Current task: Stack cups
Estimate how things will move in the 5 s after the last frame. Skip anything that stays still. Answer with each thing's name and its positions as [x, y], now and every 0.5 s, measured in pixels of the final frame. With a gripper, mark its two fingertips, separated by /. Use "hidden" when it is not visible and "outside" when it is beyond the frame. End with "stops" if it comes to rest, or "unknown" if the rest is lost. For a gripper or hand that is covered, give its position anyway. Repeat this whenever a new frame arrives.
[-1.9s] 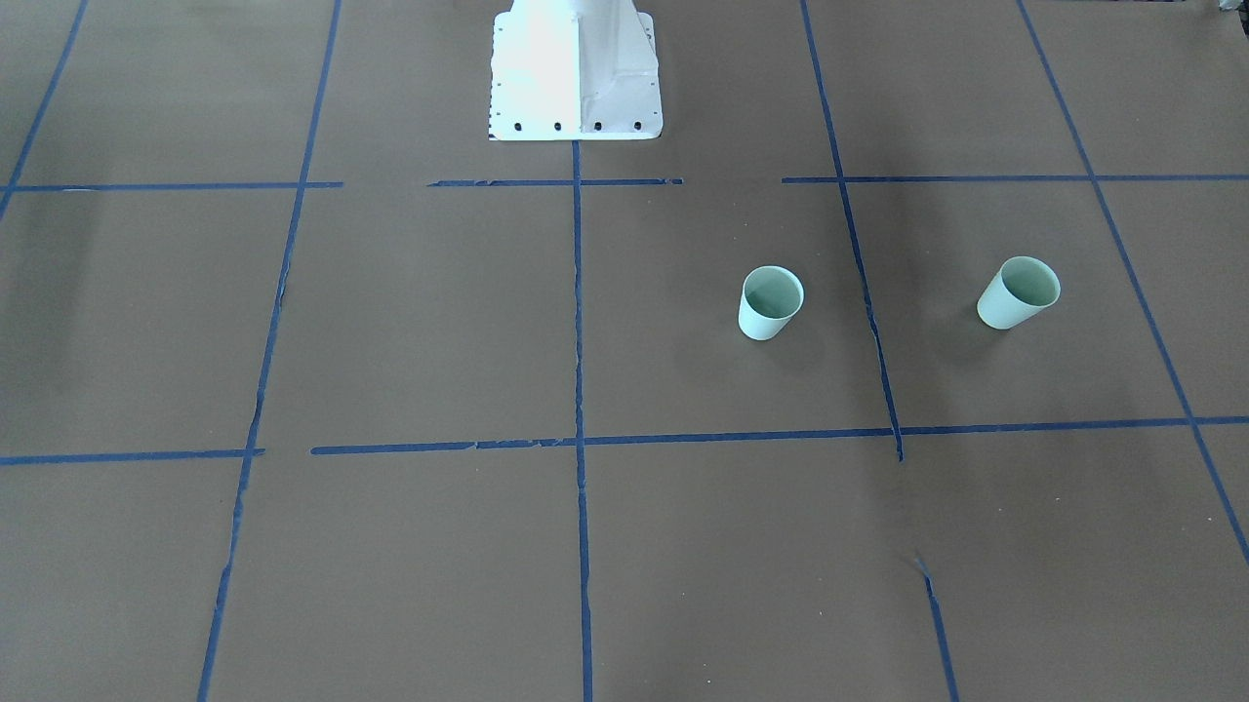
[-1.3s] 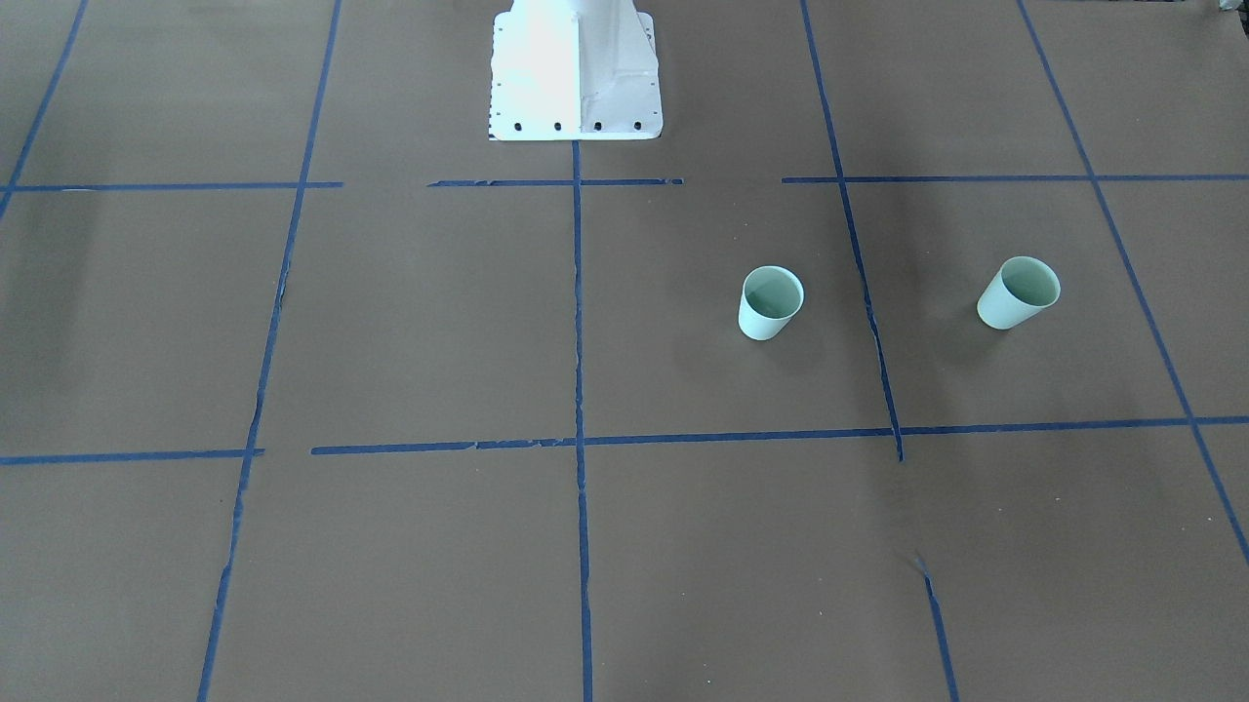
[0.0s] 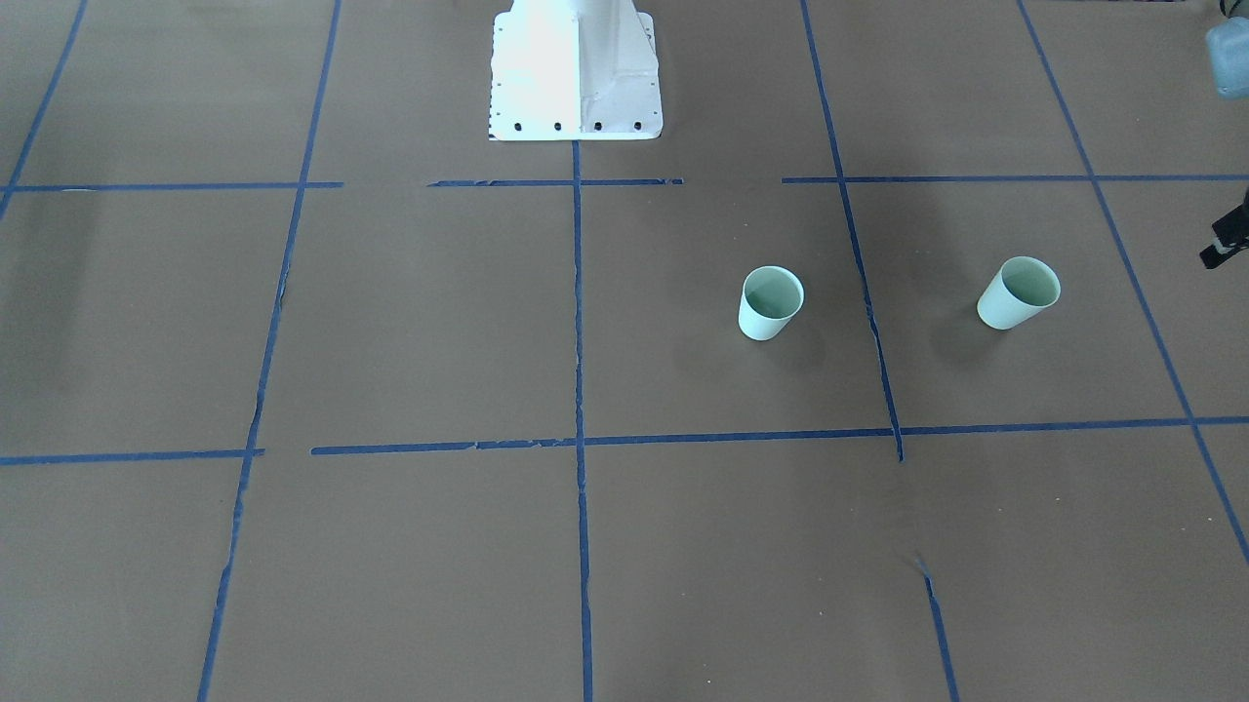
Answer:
mint green cup: [1019, 293] [1019, 293] [1019, 293] [1019, 293] [1018, 291] [1014, 286] [1013, 267] [1015, 240] [946, 238] [806, 245] [788, 255]
robot's left gripper: [1232, 264]/[1163, 267] [1169, 277]/[1106, 280] [1123, 282]/[1065, 286] [1092, 279]/[1035, 282] [1064, 279]/[1010, 279] [1039, 285]/[1025, 286] [1045, 262]/[1043, 262] [1052, 231]/[1050, 231] [931, 228]/[929, 229] [817, 239]/[815, 239] [809, 256]/[807, 256]

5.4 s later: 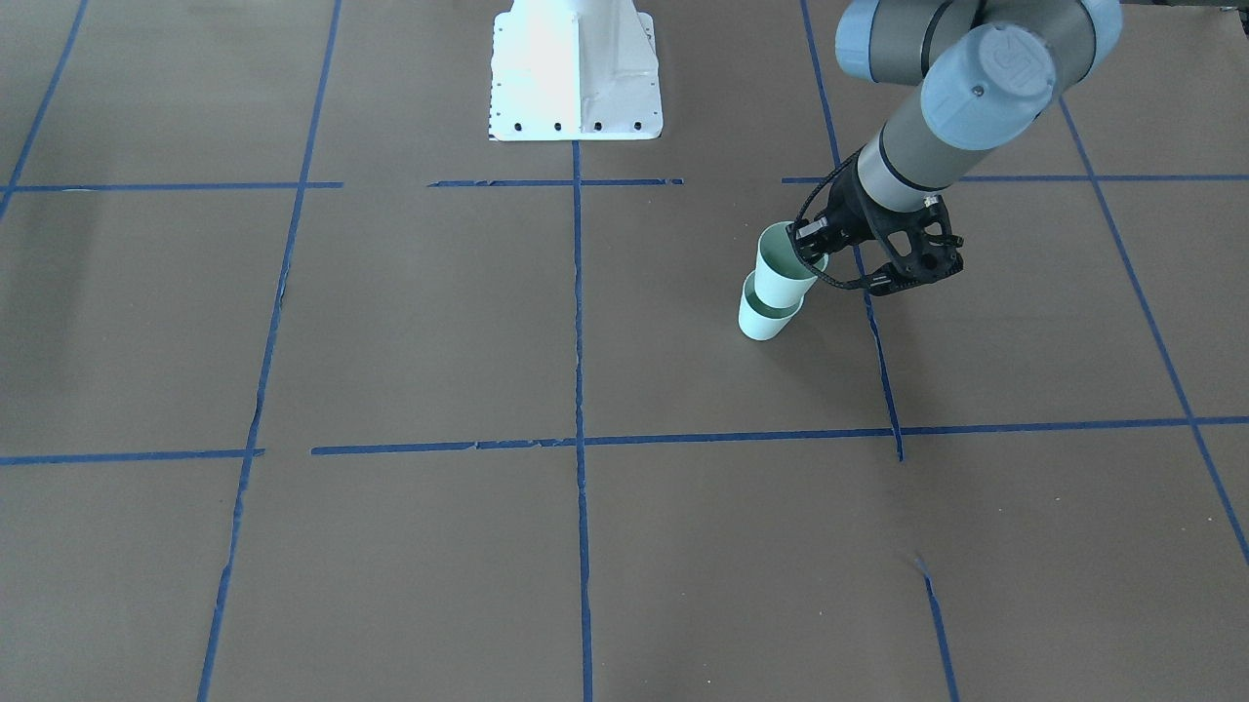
mint green cup: [786, 263] [787, 268] [780, 279] [773, 294] stops
robot's left gripper: [813, 261]/[811, 261] [810, 260]/[808, 261] [824, 254]/[789, 262] [858, 253]/[789, 268] [1012, 308]/[930, 314] [1193, 321]/[1102, 324] outside/[1240, 304] outside outside stops

